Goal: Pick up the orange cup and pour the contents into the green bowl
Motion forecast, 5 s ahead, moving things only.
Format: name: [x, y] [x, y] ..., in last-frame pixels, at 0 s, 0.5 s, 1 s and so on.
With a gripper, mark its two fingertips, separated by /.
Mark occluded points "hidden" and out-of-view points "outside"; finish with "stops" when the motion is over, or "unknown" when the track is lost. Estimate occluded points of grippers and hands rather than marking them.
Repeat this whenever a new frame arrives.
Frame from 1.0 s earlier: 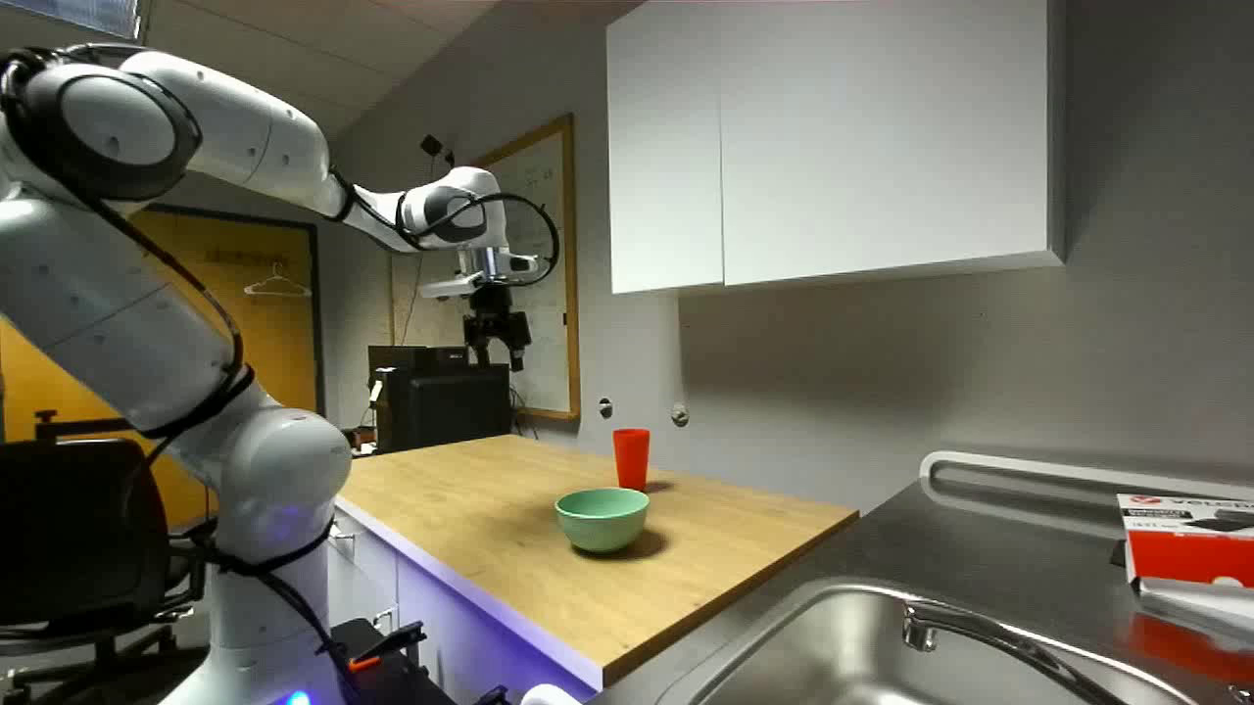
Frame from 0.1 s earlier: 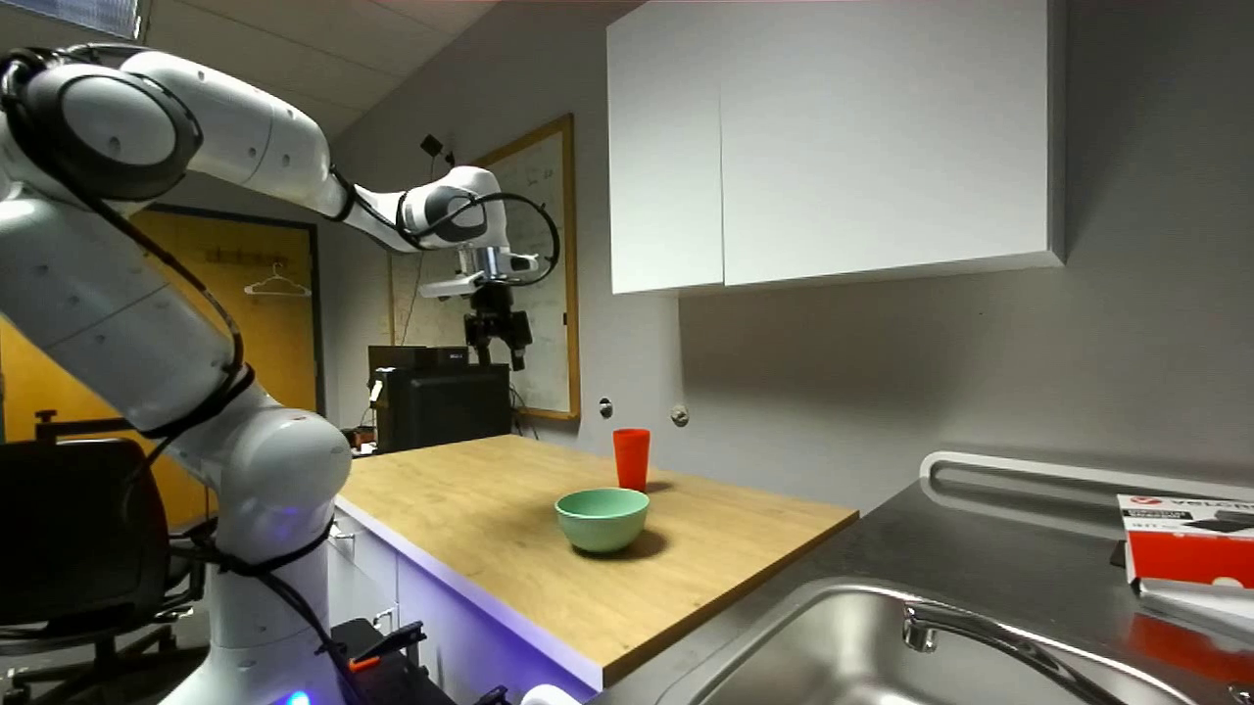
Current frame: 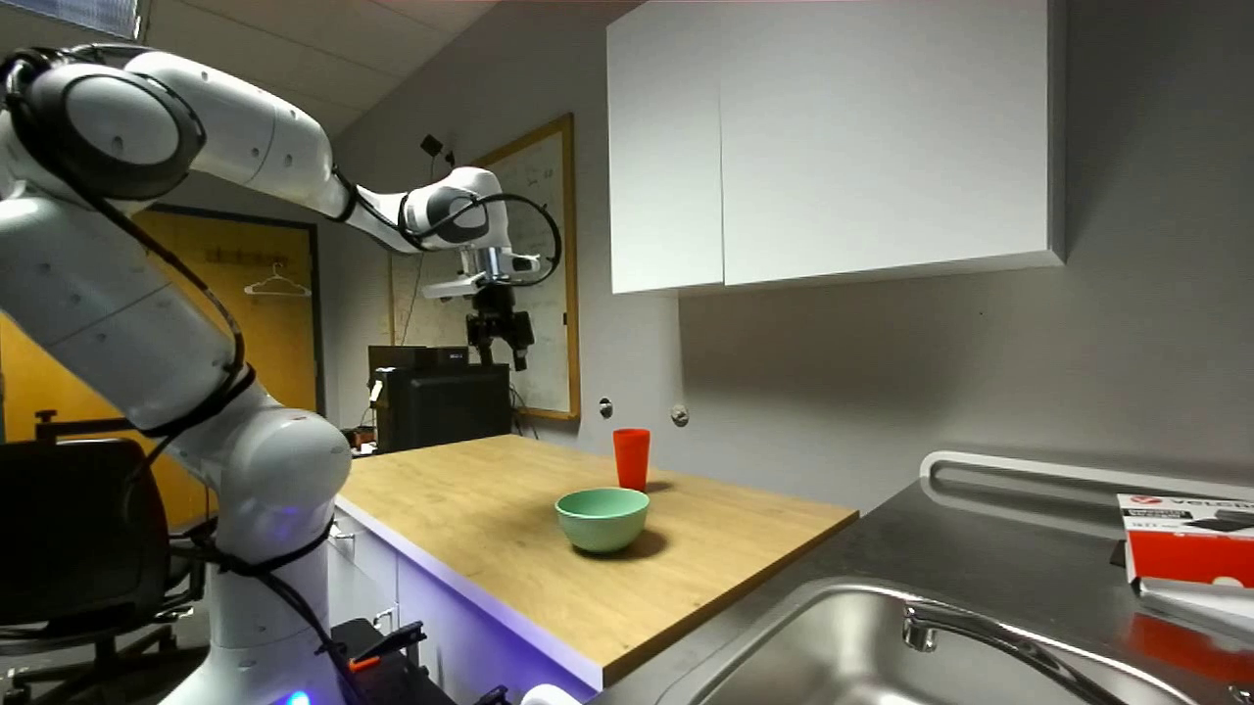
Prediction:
orange cup: [631, 458] [631, 458] [631, 458] [631, 458] [631, 458] [631, 458] [631, 458] [631, 458] [630, 458] [626, 451] [635, 426]
gripper: [521, 368]/[490, 367] [558, 372]/[527, 372] [591, 375]/[560, 375] [606, 383]/[578, 381] [607, 405]/[585, 402] [616, 413]/[596, 409] [623, 423]/[604, 419] [626, 431]/[607, 425] [621, 441]/[612, 438] [619, 438]/[618, 437] [628, 406]/[627, 406]

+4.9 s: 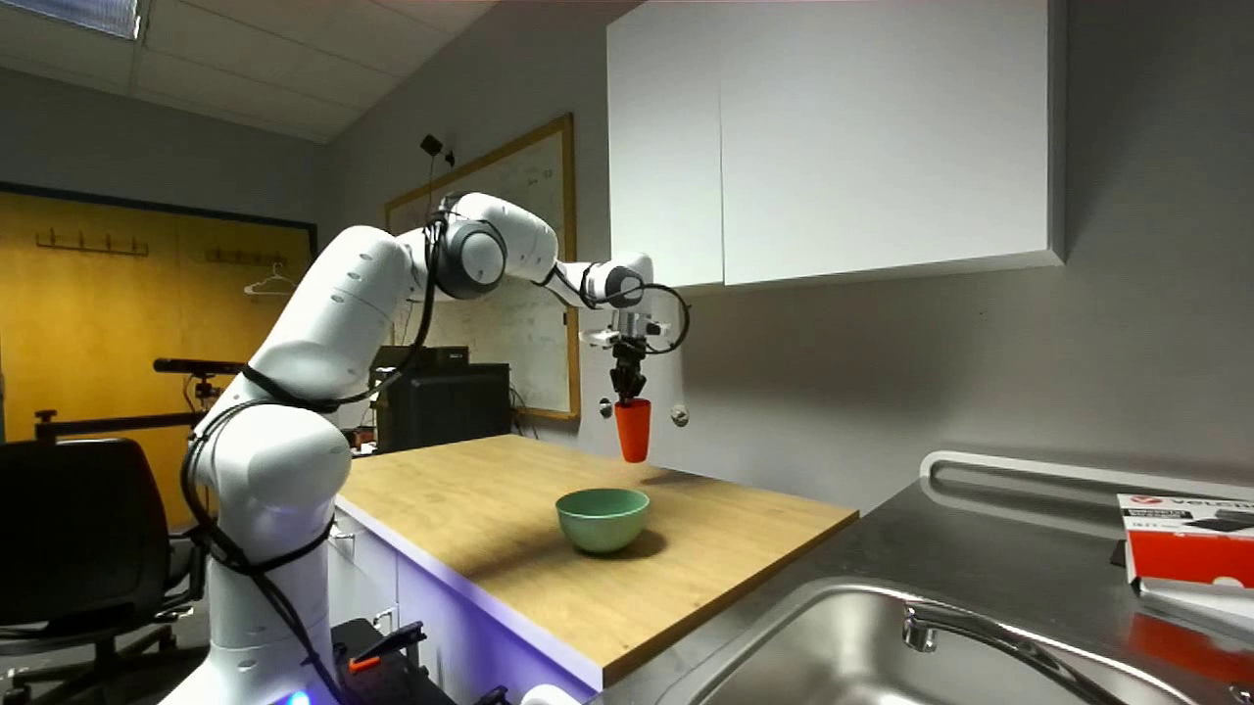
gripper: [626, 412]/[625, 411] [643, 391]/[643, 390] [640, 412]/[640, 410] [619, 421]/[619, 419] [616, 411]/[616, 409] [621, 411]/[620, 409] [624, 418]/[624, 415] stops

